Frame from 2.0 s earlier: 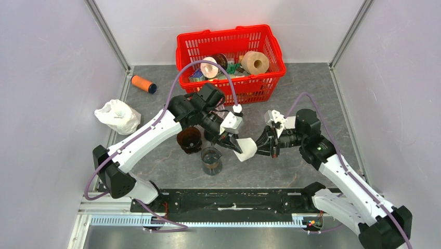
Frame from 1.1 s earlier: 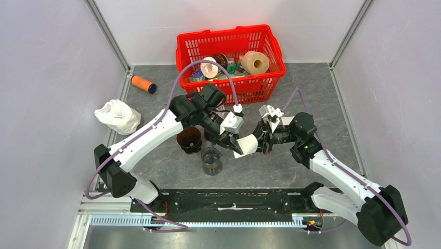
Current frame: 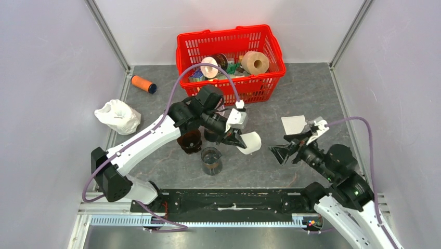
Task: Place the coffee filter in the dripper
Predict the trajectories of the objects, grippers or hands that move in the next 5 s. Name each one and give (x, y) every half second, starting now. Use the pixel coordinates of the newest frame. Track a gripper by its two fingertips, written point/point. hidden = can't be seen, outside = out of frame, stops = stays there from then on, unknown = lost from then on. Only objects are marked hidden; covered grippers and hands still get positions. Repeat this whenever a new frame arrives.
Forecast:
white paper coffee filter: (249, 142) (255, 130) (257, 127) (257, 127) (258, 127) (258, 128) (258, 127) (258, 127) (256, 130) (255, 134) (255, 137)
robot's left gripper: (246, 147)/(246, 147) (255, 136)/(255, 136) (257, 133)/(257, 133) (257, 134)/(257, 134) (257, 134)/(257, 134) (257, 134)/(257, 134) (258, 134)/(258, 134) (258, 135)/(258, 135) (257, 139)/(257, 139) (256, 141)/(256, 141) (255, 144)/(255, 144)
robot's right gripper: (268, 145)/(283, 136) (257, 149)/(266, 138) (258, 150)/(266, 137) (260, 147)/(269, 134) (260, 151)/(267, 136) (261, 153)/(267, 137) (256, 146)/(262, 131) (252, 138)/(256, 126) (250, 135)/(252, 130) (251, 135)/(252, 132) (253, 136)/(253, 134)

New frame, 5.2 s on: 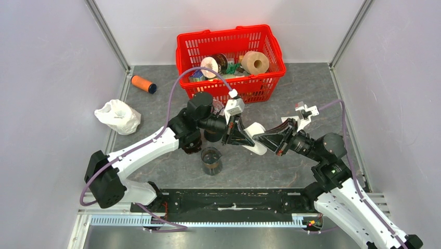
white paper coffee filter: (254, 138) (255, 143) (252, 147) (252, 148) (252, 147) (252, 147) (252, 147) (252, 146) (252, 142) (250, 134) (250, 125)
robot's left gripper: (255, 144)/(255, 144) (252, 137)/(251, 147) (230, 114)/(242, 124) (237, 131)/(247, 141) (237, 144)/(245, 152) (237, 146)/(246, 154) (240, 144)/(247, 149) (248, 152)/(249, 153) (245, 140)/(245, 140) (242, 136)/(242, 136) (239, 123)/(239, 123)
robot's right gripper: (253, 135)/(253, 135) (254, 140)/(254, 140) (250, 144)/(250, 144) (248, 161)/(248, 161) (248, 157)/(248, 157) (248, 156)/(248, 156) (248, 156)/(248, 156) (249, 156)/(249, 156) (249, 155)/(249, 155) (252, 157)/(247, 148) (253, 132)/(268, 112)

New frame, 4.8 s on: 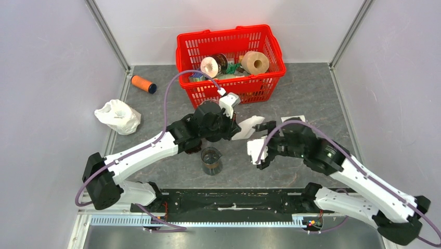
white paper coffee filter: (247, 128) (254, 120) (256, 120) (255, 121) (255, 122) (255, 121) (253, 117) (245, 110) (220, 96) (213, 100) (215, 107)
robot's left gripper: (241, 129)/(241, 129) (247, 121)/(247, 121) (250, 121)/(250, 121) (251, 118)/(251, 118) (247, 117)/(247, 117) (245, 115)/(245, 115) (245, 115)/(245, 115) (236, 110)/(236, 110) (201, 97)/(201, 97) (206, 105)/(206, 105) (205, 112)/(205, 112)
robot's right gripper: (253, 151)/(252, 128) (264, 118)/(285, 118) (260, 117)/(280, 122) (256, 117)/(271, 125) (254, 121)/(267, 129) (255, 124)/(271, 131) (259, 120)/(275, 123) (276, 118)/(290, 119) (279, 120)/(297, 122) stops

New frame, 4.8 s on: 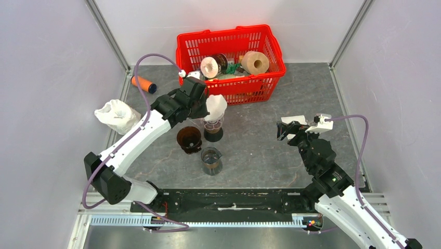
robot's left gripper: (206, 111)/(206, 111) (204, 112)/(205, 112) (197, 111)/(209, 109) (196, 103)/(209, 100) (213, 97)/(224, 96) (213, 106)/(215, 106) (213, 108)/(214, 108) (210, 109)/(211, 109) (212, 112)/(213, 112) (217, 113)/(218, 113) (212, 113)/(213, 113)

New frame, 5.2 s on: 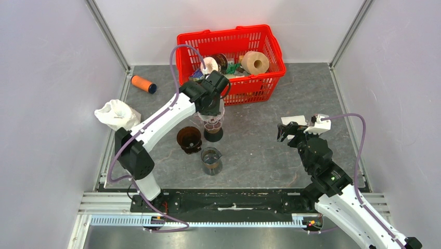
robot's left gripper: (212, 114)/(213, 114) (212, 114)/(213, 115) (211, 115)/(214, 115) (209, 115)/(217, 116) (209, 115)/(219, 116) (209, 115)/(219, 116) (214, 117)/(217, 117) (212, 113)/(215, 114) (186, 95)/(206, 93) (158, 128)/(177, 121) (168, 139)/(185, 132)

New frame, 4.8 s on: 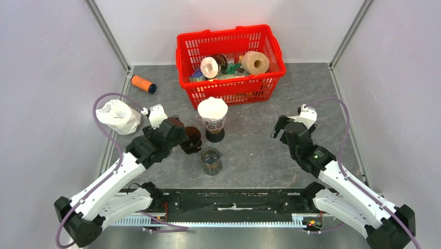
brown translucent dripper: (189, 140) (187, 139) (185, 138) (185, 134) (197, 143) (208, 151) stops
robot's left gripper: (163, 139)/(181, 131) (171, 146)/(186, 139) (181, 139)/(181, 139) (173, 130)/(173, 130) (183, 135)/(183, 135) (202, 144)/(202, 144) (203, 144)/(203, 144) (203, 143)/(205, 144) (197, 142)/(210, 145) (179, 120)/(197, 118) (168, 117)/(186, 107)

